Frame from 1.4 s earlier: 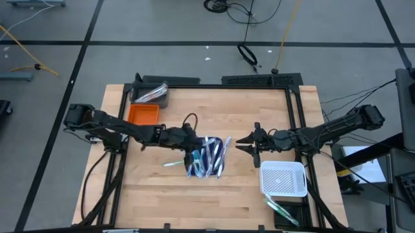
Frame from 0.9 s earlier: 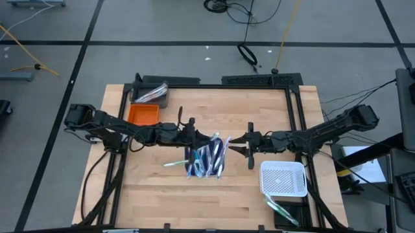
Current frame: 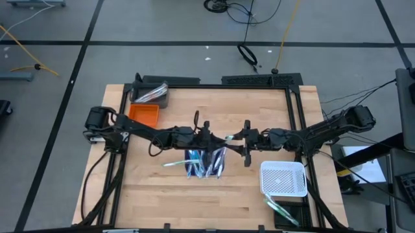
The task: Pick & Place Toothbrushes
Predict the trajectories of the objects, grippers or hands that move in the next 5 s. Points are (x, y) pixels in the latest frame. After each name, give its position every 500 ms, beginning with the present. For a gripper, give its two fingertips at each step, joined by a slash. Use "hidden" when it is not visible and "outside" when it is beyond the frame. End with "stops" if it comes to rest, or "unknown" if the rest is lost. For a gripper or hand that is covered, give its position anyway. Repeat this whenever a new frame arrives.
green wrapped toothbrush: (224, 143) (231, 148) (239, 153) (252, 166) (268, 184) (285, 202) (290, 210) (288, 210) stops
robot's left gripper: (228, 143)/(228, 144) (229, 143)/(229, 144) (227, 140)/(227, 148) (225, 141)/(225, 150) (224, 140)/(225, 149) (224, 140)/(225, 149) (224, 140)/(225, 149) (224, 139)/(225, 147) (224, 139)/(225, 148) (218, 142)/(219, 150) (188, 148)/(189, 155)
robot's right gripper: (225, 145)/(225, 138) (225, 142)/(225, 141) (232, 143)/(232, 142) (257, 170)/(257, 169) (275, 196)/(275, 196) (286, 206)/(286, 205) (288, 204)/(288, 203) (287, 211)/(287, 207) (286, 210)/(285, 206) (263, 192)/(262, 188) (241, 158)/(242, 154)

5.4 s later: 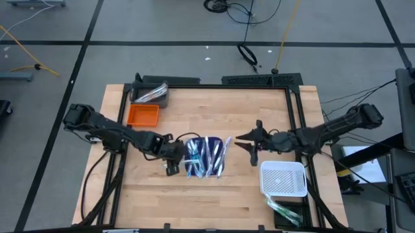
green wrapped toothbrush: (181, 162) (181, 162) (181, 162) (182, 161) (192, 153) (205, 144) (214, 142) (223, 139) (229, 139) (232, 139) (238, 140)
robot's left gripper: (179, 154)/(180, 162) (178, 157)/(180, 164) (177, 159)/(178, 166) (178, 162)/(178, 163) (190, 157)/(191, 157) (207, 141)/(207, 141) (222, 140)/(223, 140) (225, 140)/(225, 140) (225, 140)/(226, 141) (232, 142)/(232, 142) (231, 141)/(232, 145)

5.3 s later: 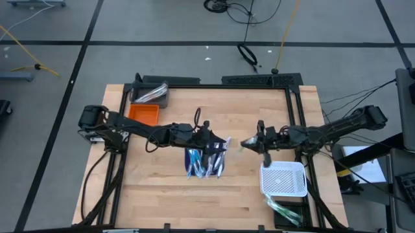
green wrapped toothbrush: (247, 144) (262, 173) (274, 193) (283, 208) stops
robot's left gripper: (226, 142)/(226, 150) (224, 142)/(224, 150) (224, 142)/(224, 150) (224, 142)/(224, 150) (224, 142)/(224, 150) (224, 142)/(224, 150) (224, 142)/(224, 150) (223, 143)/(223, 151) (212, 147)/(213, 153) (208, 145)/(211, 150) (199, 145)/(203, 149)
robot's right gripper: (241, 144)/(241, 143) (258, 171)/(258, 170) (270, 198)/(270, 198) (282, 206)/(282, 206) (284, 203)/(284, 202) (283, 204)/(283, 202) (283, 205)/(283, 201) (267, 201)/(265, 196) (242, 162)/(243, 157) (237, 151)/(238, 146) (236, 151)/(238, 146)

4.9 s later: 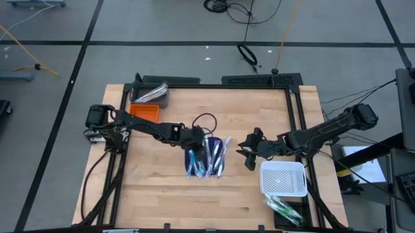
blue wrapped toothbrush: (197, 157) (197, 157) (196, 158) (196, 158) (196, 158) (198, 156) (197, 152) (204, 150) (211, 148) (215, 145) (216, 145)
robot's left gripper: (202, 144)/(205, 149) (190, 147)/(194, 151) (185, 146)/(189, 151) (183, 150)/(188, 154) (184, 150)/(188, 154) (190, 148)/(191, 150) (191, 142)/(191, 142) (199, 140)/(199, 140) (207, 138)/(207, 138) (211, 137)/(211, 137) (216, 136)/(216, 136)
robot's right gripper: (236, 151)/(238, 146) (236, 151)/(238, 147) (236, 151)/(237, 146) (236, 151)/(237, 146) (236, 151)/(237, 146) (236, 151)/(237, 146) (236, 151)/(237, 146) (231, 151)/(232, 145) (221, 148)/(221, 143) (217, 146)/(217, 141) (216, 145)/(216, 141)

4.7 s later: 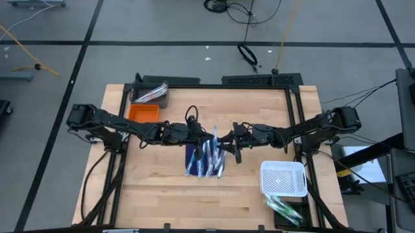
blue wrapped toothbrush: (215, 144) (216, 145) (216, 145) (215, 147) (234, 150) (259, 154) (279, 158) (285, 162) (290, 167) (291, 170) (290, 173)
robot's right gripper: (217, 146)/(217, 141) (216, 145)/(216, 141) (216, 143)/(216, 142) (217, 144)/(217, 144) (232, 146)/(232, 146) (263, 151)/(263, 151) (284, 158)/(284, 158) (286, 158)/(286, 158) (292, 164)/(292, 164) (298, 172)/(298, 172) (293, 171)/(293, 170)

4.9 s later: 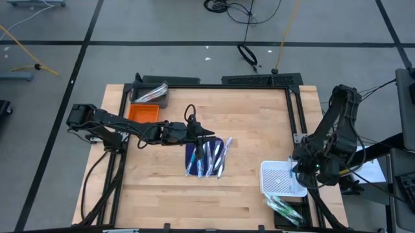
blue wrapped toothbrush: (199, 159) (199, 159) (199, 159) (199, 159) (200, 159) (201, 158) (206, 154) (214, 147) (220, 141) (227, 139) (235, 142)
robot's left gripper: (215, 133)/(216, 136) (215, 133)/(216, 136) (214, 134)/(214, 137) (197, 141)/(199, 143) (196, 151)/(198, 154) (194, 149)/(200, 153) (198, 152)/(203, 155) (202, 149)/(202, 149) (220, 144)/(220, 144) (226, 142)/(226, 142) (237, 144)/(237, 144)
robot's right gripper: (294, 171)/(294, 171) (291, 172)/(292, 167) (279, 163)/(280, 158) (265, 159)/(265, 153) (264, 157)/(264, 151) (264, 156)/(264, 151) (263, 157)/(263, 152) (261, 159)/(261, 154) (252, 155)/(252, 150) (242, 149)/(242, 144) (237, 144)/(237, 140)

